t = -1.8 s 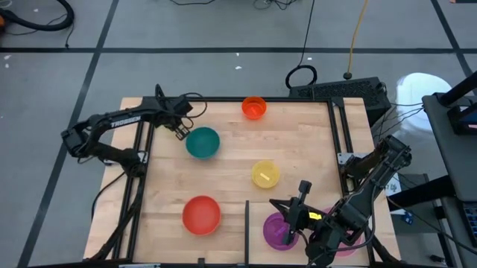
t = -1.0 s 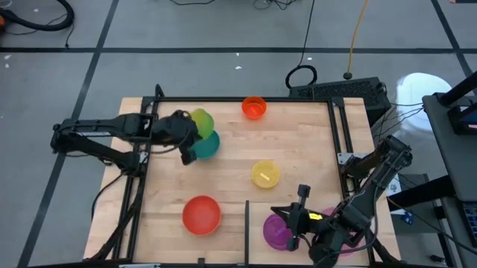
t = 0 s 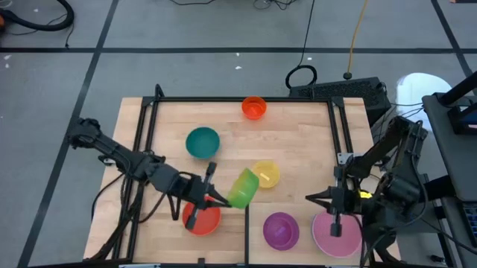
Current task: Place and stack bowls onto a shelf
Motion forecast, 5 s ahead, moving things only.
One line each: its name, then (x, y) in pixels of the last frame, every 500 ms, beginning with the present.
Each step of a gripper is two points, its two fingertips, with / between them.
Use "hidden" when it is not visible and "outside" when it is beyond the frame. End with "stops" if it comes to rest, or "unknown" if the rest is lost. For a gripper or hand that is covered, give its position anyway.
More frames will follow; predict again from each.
translucent green bowl: (243, 188) (256, 195) (273, 219) (284, 229) (282, 234) (282, 232) stops
robot's left gripper: (233, 206)/(233, 206) (245, 214)/(245, 214) (259, 239)/(259, 239) (272, 247)/(272, 248) (269, 249)/(269, 249) (268, 244)/(267, 244) (268, 238)/(265, 240) (271, 237)/(265, 244) (270, 245)/(266, 250) (271, 248)/(270, 248) (261, 223)/(260, 224)
robot's right gripper: (306, 197)/(306, 197) (307, 194)/(307, 194) (307, 190)/(307, 190) (308, 190)/(308, 190) (308, 191)/(308, 191) (308, 191)/(308, 191) (308, 191)/(308, 191) (308, 191)/(308, 191) (307, 191)/(307, 191) (307, 192)/(307, 192) (294, 186)/(294, 186)

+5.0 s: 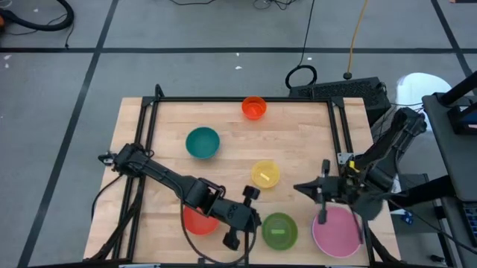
teal bowl: (203, 143) (203, 143) (203, 143) (203, 143) (203, 143) (203, 143) (213, 148) (224, 153) (232, 161) (236, 172) (236, 174)
robot's left gripper: (261, 223)/(260, 224) (246, 205)/(246, 206) (230, 194)/(230, 195) (222, 181)/(223, 182) (208, 158)/(212, 166) (206, 153)/(210, 162) (214, 159)/(215, 159) (226, 172)/(226, 172) (228, 182)/(228, 183) (226, 190)/(225, 190) (226, 187)/(225, 187)
robot's right gripper: (294, 186)/(294, 186) (273, 163)/(273, 163) (257, 144)/(257, 144) (247, 150)/(247, 150) (245, 160)/(245, 160) (245, 168)/(245, 168) (246, 175)/(246, 175) (250, 174)/(250, 174) (251, 177)/(250, 173) (253, 184)/(249, 174) (255, 183)/(249, 175)

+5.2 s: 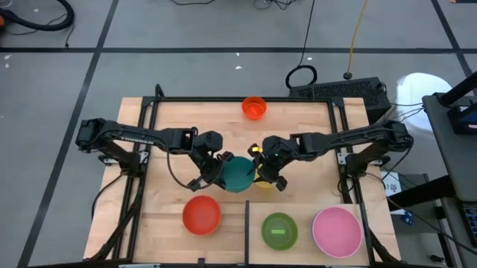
teal bowl: (236, 174) (240, 167) (245, 162) (260, 166) (281, 169) (299, 189) (323, 215) (331, 221) (338, 227) (338, 229) (338, 231)
robot's left gripper: (225, 189)/(224, 190) (230, 185)/(228, 187) (248, 166)/(242, 181) (226, 166)/(224, 178) (216, 161)/(218, 167) (212, 167)/(214, 173) stops
robot's right gripper: (252, 180)/(247, 174) (252, 182)/(251, 181) (249, 180)/(249, 180) (262, 184)/(262, 184) (279, 186)/(279, 186) (295, 208)/(295, 208) (323, 234)/(323, 234) (334, 240)/(334, 240) (334, 247)/(335, 246) (333, 250)/(334, 246) (329, 260)/(329, 257)

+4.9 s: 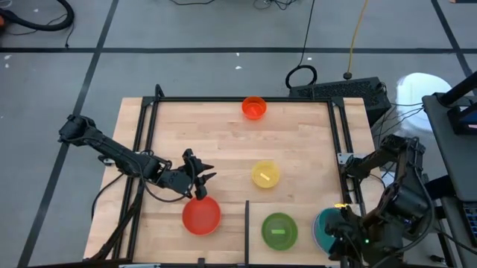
teal bowl: (338, 232) (339, 231) (340, 231) (341, 230) (342, 230) (342, 230) (343, 230) (347, 231) stops
robot's left gripper: (214, 167)/(216, 173) (213, 169)/(215, 175) (215, 170)/(217, 176) (215, 172)/(216, 178) (215, 173)/(216, 179) (214, 176)/(215, 182) (213, 175)/(215, 182) (211, 183)/(212, 189) (211, 186)/(212, 193) stops
robot's right gripper: (330, 260)/(330, 256) (322, 256)/(322, 256) (318, 254)/(318, 254) (301, 227)/(301, 226) (290, 225)/(290, 225) (289, 225)/(289, 225) (290, 228)/(290, 228) (298, 233)/(298, 233) (311, 231)/(311, 231) (315, 201)/(315, 201) (315, 191)/(315, 191)

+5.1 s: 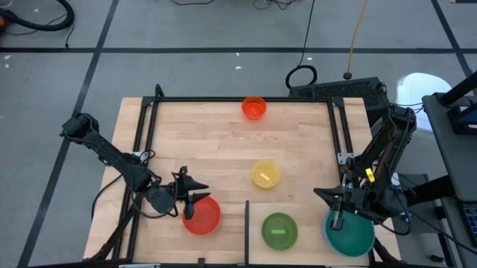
robot's left gripper: (209, 188)/(210, 194) (209, 187)/(210, 194) (205, 201)/(205, 208) (217, 177)/(218, 183) (227, 125)/(230, 132) (248, 113)/(250, 123) (250, 120)/(251, 130) (249, 113)/(251, 126) (242, 123)/(241, 135) (231, 111)/(230, 119) (222, 132)/(223, 137)
robot's right gripper: (315, 190)/(315, 190) (317, 191)/(317, 191) (312, 214)/(312, 214) (303, 216)/(303, 216) (303, 203)/(303, 203) (304, 179)/(304, 179) (300, 174)/(302, 171) (290, 171)/(292, 166) (285, 177)/(286, 172) (285, 166)/(287, 162) (258, 106)/(261, 103)

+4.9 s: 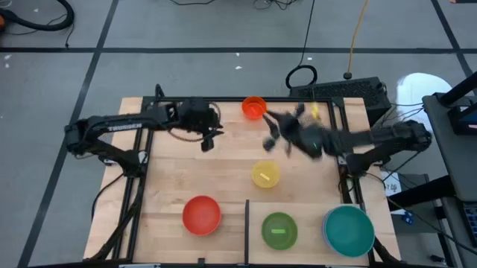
small orange bowl: (254, 108) (254, 108) (254, 108) (254, 108) (254, 108) (254, 108) (254, 108) (254, 108) (253, 108) (253, 107) (249, 126)
robot's left gripper: (223, 128)/(223, 133) (225, 152)/(225, 158) (220, 167)/(221, 173) (219, 171)/(220, 176) stops
robot's right gripper: (263, 114)/(266, 111) (245, 112)/(249, 107) (247, 126)/(250, 115) (251, 123)/(253, 111) (253, 121)/(254, 110) (254, 120)/(255, 109) (254, 119)/(254, 111) (254, 119)/(254, 114) (254, 119)/(254, 115) (255, 117)/(255, 117) (250, 132)/(250, 132)

